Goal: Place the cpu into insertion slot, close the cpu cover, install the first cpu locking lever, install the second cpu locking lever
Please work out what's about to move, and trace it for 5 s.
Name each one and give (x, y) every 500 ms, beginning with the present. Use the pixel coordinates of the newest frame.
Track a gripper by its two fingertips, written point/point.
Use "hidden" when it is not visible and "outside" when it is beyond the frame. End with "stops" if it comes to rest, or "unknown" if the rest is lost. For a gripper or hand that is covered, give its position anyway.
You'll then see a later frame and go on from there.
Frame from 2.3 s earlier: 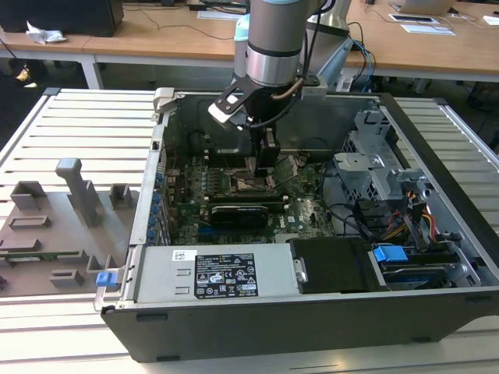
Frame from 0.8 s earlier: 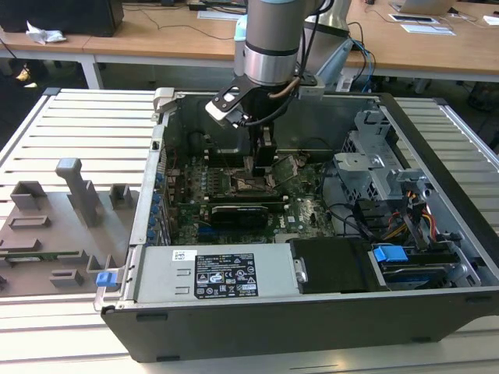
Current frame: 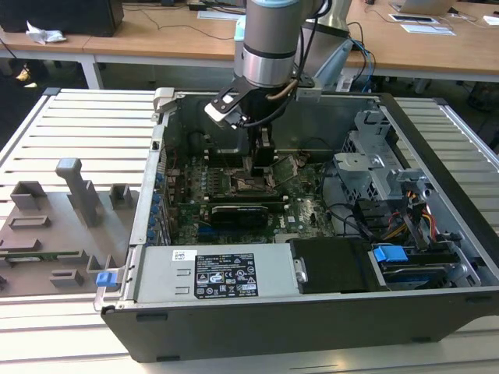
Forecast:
silver square cpu: (254, 165) (254, 167) (254, 169) (253, 171) (253, 173) (252, 175) (251, 177) stops
gripper: (256, 176)/(254, 161) (256, 178)/(253, 162) (256, 179)/(253, 164) (256, 181)/(253, 166) (255, 183)/(252, 168) (253, 185)/(250, 170) (251, 188)/(249, 172) stops

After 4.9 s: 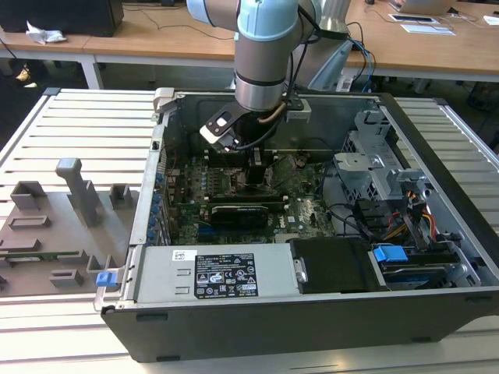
gripper: (251, 191)/(248, 174) (251, 191)/(248, 173) (251, 186)/(248, 169) (250, 184)/(248, 173) (247, 181)/(246, 179) (246, 181)/(246, 181) (248, 183)/(248, 182) (253, 182)/(253, 182) (254, 178)/(254, 178) (255, 170)/(255, 170) (256, 166)/(256, 165)

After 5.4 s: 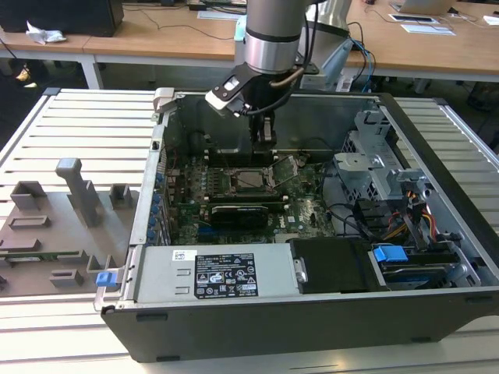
gripper: (256, 162)/(256, 161) (257, 156)/(257, 156) (258, 151)/(258, 150) (258, 148)/(258, 148) (258, 148)/(258, 148) (258, 148)/(258, 148) (264, 148)/(264, 148) (270, 148)/(270, 148) (279, 148)/(279, 148) (286, 148)/(286, 148) (295, 148)/(295, 148)

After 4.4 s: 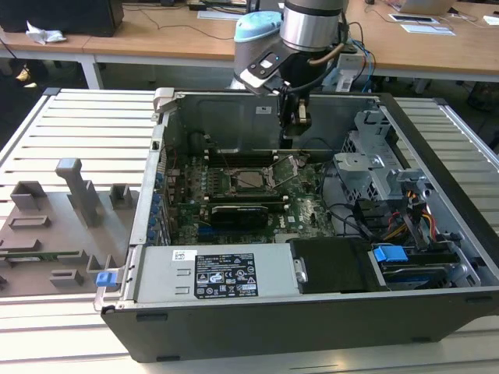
gripper: (284, 148)/(284, 148) (293, 148)/(293, 148) (302, 148)/(302, 148) (307, 148)/(307, 148) (308, 152)/(308, 152) (308, 154)/(308, 154) (308, 156)/(308, 156) (307, 158)/(307, 158) (307, 160)/(307, 160) stops

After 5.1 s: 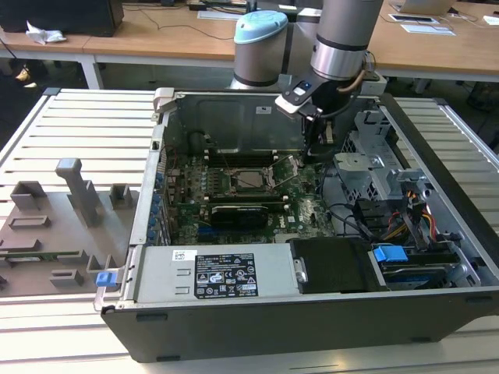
metal cpu cover: (282, 171) (282, 171) (282, 171) (280, 170) (278, 168) (276, 168) (273, 167) (268, 168) (256, 175) (251, 178) (251, 178)
gripper: (308, 163)/(307, 162) (307, 160)/(307, 160) (303, 162)/(303, 162) (296, 162)/(296, 162) (291, 162)/(291, 162) (286, 162)/(286, 162) (282, 162)/(282, 162) (277, 162)/(277, 162) (274, 162)/(274, 162) (270, 162)/(270, 162) (265, 162)/(265, 162)

